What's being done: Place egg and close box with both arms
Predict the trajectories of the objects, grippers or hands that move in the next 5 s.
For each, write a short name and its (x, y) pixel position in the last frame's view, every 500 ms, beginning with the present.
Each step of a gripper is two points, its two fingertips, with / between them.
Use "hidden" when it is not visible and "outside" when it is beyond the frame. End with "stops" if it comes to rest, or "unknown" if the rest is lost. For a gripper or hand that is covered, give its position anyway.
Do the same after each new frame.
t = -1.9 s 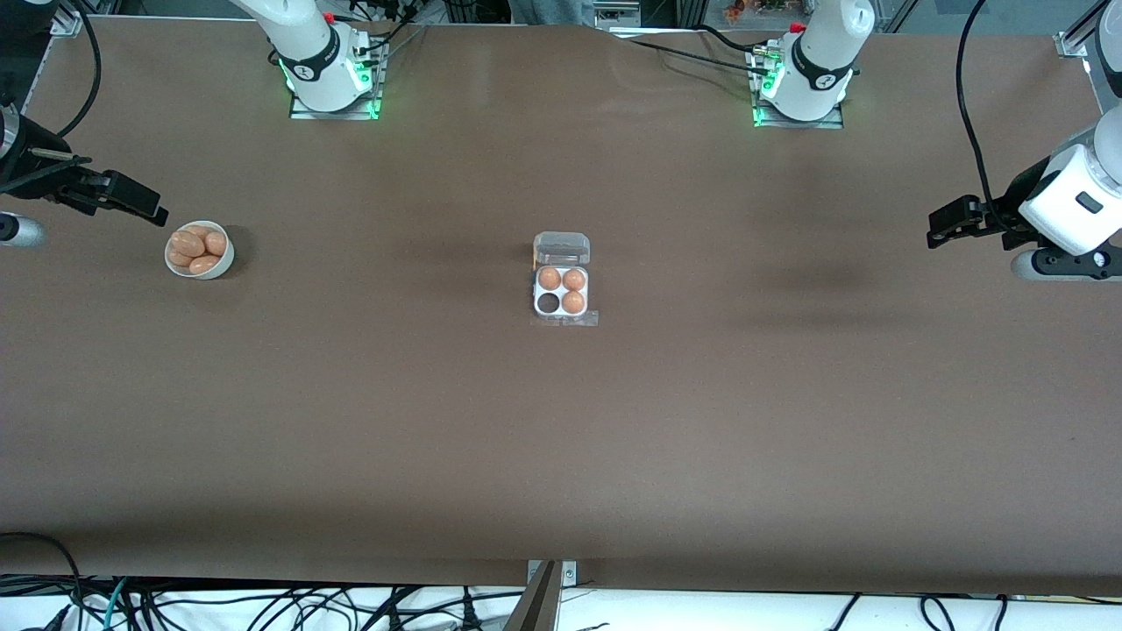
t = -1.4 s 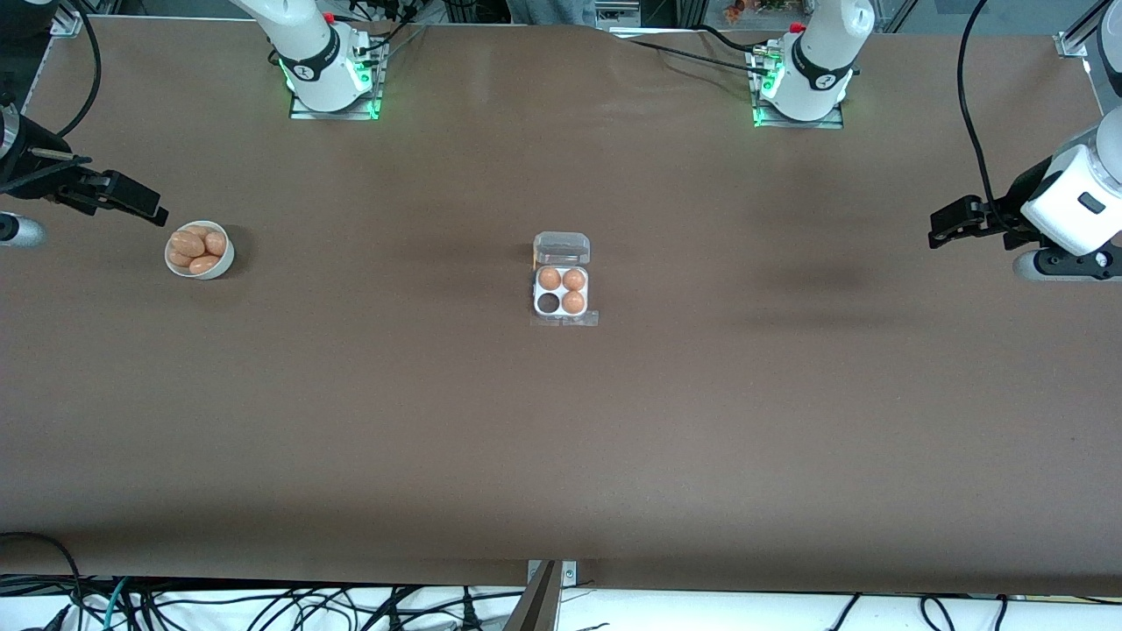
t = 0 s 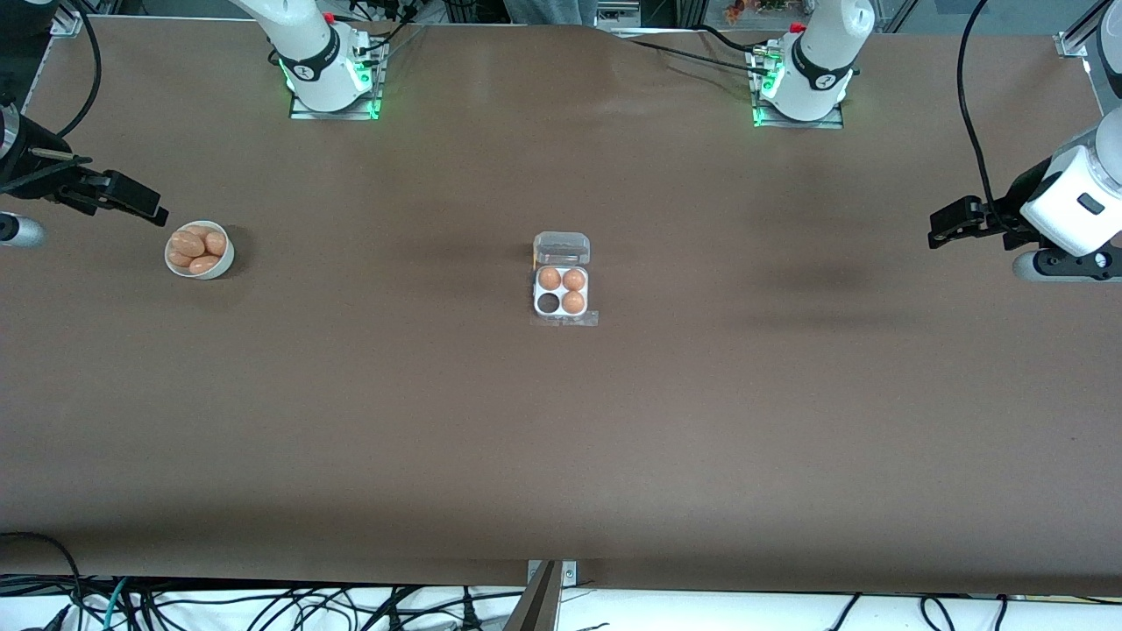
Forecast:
robot's right gripper: (101, 211)/(164, 220) (101, 211)/(164, 220) (120, 225)/(183, 231) (133, 241)/(189, 249) (124, 245)/(173, 247) (140, 237)/(186, 231) (155, 237)/(199, 230) (160, 238)/(203, 230) (167, 239)/(203, 232) stops

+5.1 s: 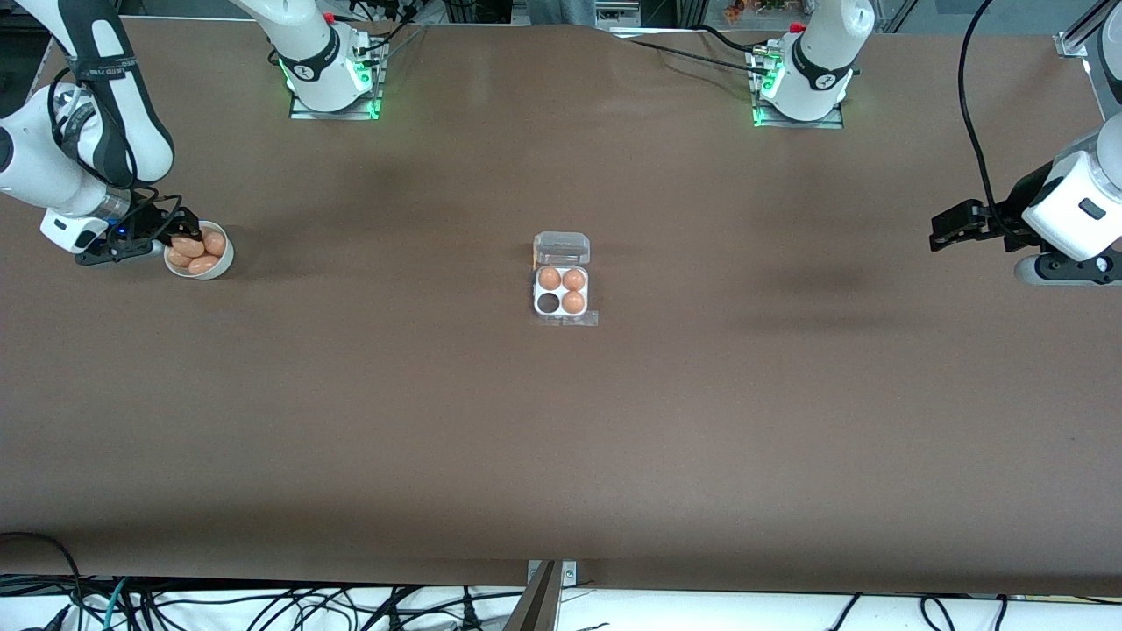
brown egg: (188, 244) (189, 247) (191, 249) (184, 252) (189, 260) (235, 283) (296, 296) hidden hidden (509, 289) (527, 295)
robot's right gripper: (173, 242)/(200, 237) (178, 241)/(201, 236) (183, 241)/(204, 237) (176, 246)/(198, 241) (161, 250)/(183, 245) (211, 274)/(234, 271) (282, 284)/(306, 284) (397, 279)/(421, 282) (467, 273)/(489, 281) (510, 282)/(529, 294) (528, 287)/(543, 303)

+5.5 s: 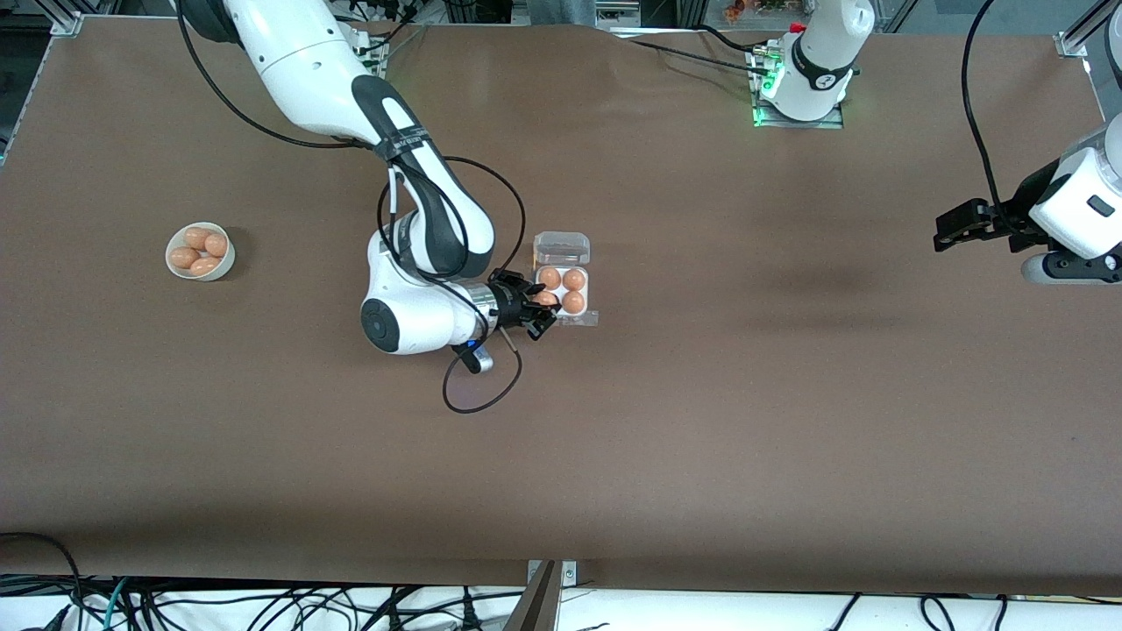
robot's left gripper: (939, 244)/(1009, 244) (939, 244)/(1009, 244) (939, 244)/(1009, 244) (939, 244)/(1009, 244) (939, 244)/(1009, 244) (917, 243)/(984, 244) (835, 242)/(884, 239) (725, 214)/(739, 213) (657, 196)/(659, 196) (606, 180)/(609, 179) (575, 192)/(578, 192)
robot's right gripper: (544, 288)/(558, 306) (556, 285)/(569, 303) (556, 282)/(569, 300) (555, 273)/(568, 291) (544, 266)/(570, 301) (509, 293)/(539, 326) (347, 318)/(393, 332) (201, 288)/(259, 299) (110, 226)/(176, 241) (81, 229)/(147, 244) (89, 236)/(154, 250)

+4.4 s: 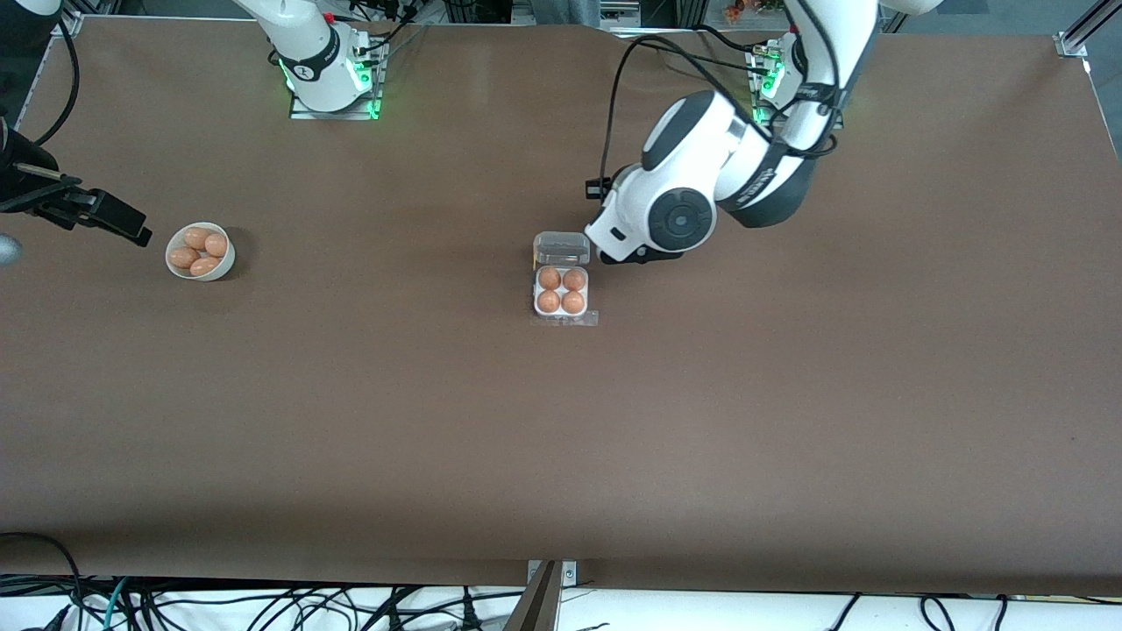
clear plastic egg box lid: (561, 247) hidden hidden hidden hidden hidden (561, 287) stops
robot's left gripper: (615, 180)/(617, 180) (577, 189)/(580, 188) (568, 205)/(570, 205) (562, 217)/(564, 217) (556, 228)/(558, 228) (558, 238)/(561, 238) (569, 267)/(572, 267) (601, 311)/(628, 306) (723, 341)/(782, 326) (855, 344)/(919, 333) (968, 316)/(1038, 311)

